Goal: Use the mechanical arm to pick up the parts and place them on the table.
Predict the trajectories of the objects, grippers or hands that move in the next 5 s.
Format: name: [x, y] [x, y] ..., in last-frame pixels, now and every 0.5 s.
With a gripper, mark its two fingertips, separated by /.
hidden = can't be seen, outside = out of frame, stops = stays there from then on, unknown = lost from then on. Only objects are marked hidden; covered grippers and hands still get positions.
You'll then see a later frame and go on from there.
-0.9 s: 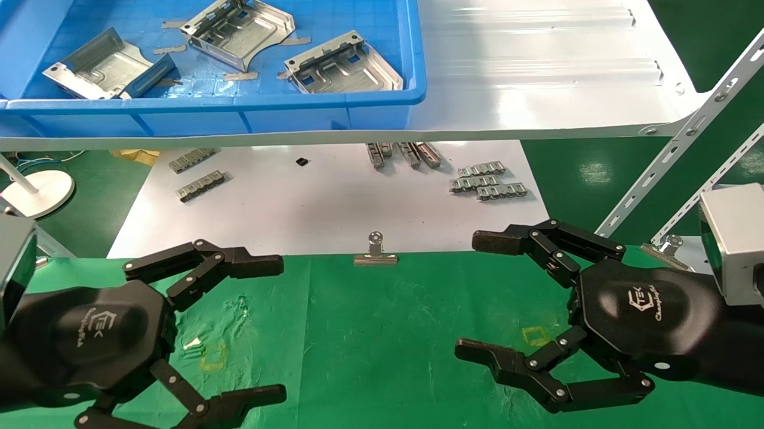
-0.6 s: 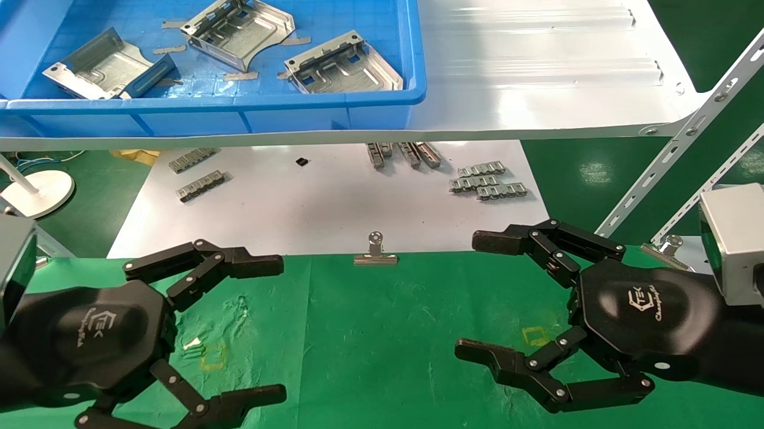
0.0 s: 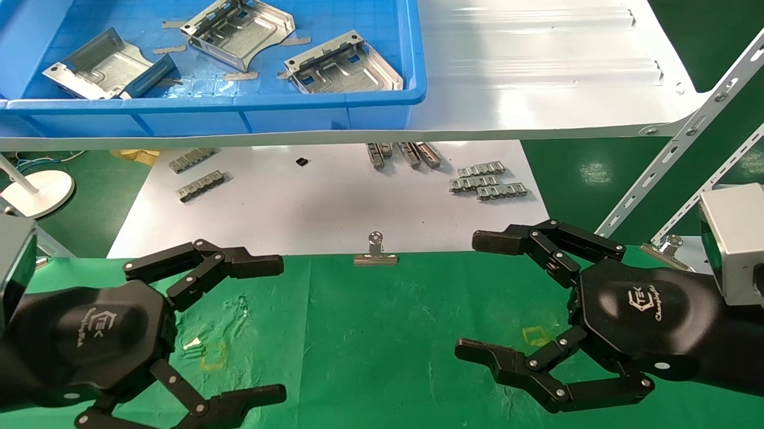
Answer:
stamped metal bracket: [239, 31] [239, 31] [239, 31] [239, 31] [239, 31] [239, 31] [239, 31] [239, 30] [248, 9] [261, 41] [241, 140]
robot's left gripper: [287, 391]/[285, 283] [287, 391]/[285, 283] [287, 391]/[285, 283] [284, 337]/[278, 236] [279, 54]/[243, 3] [259, 20]/outside [251, 27]/[212, 2] [242, 22]/[219, 7] outside [282, 0]/outside [239, 94]/[236, 83]
robot's right gripper: [521, 333]/[524, 242] [519, 330]/[521, 244] [509, 315]/[512, 252] [502, 293]/[504, 268] [501, 283]/[502, 277] [501, 282]/[501, 278] [501, 288]/[502, 272] [506, 308]/[509, 257] [517, 327]/[520, 245] [521, 333]/[524, 242] [521, 333]/[524, 242]

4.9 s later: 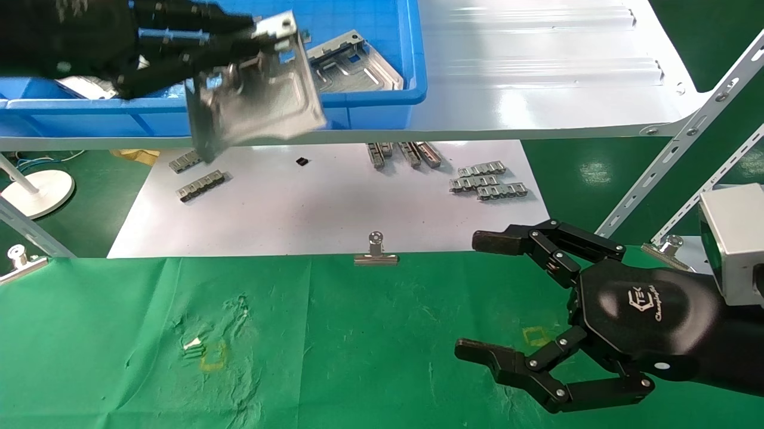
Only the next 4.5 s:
stamped metal bracket: [254, 88] [205, 284] [202, 331] [204, 355] [211, 348] stops
robot's left gripper: [251, 54]/[248, 43] [225, 245]/[225, 235] [220, 326]/[221, 317] [215, 321]/[216, 312] [220, 302]/[220, 285] [215, 291]/[208, 252] [226, 301]/[218, 245] [251, 305]/[240, 241] [269, 318]/[259, 244] [282, 355]/[276, 263]

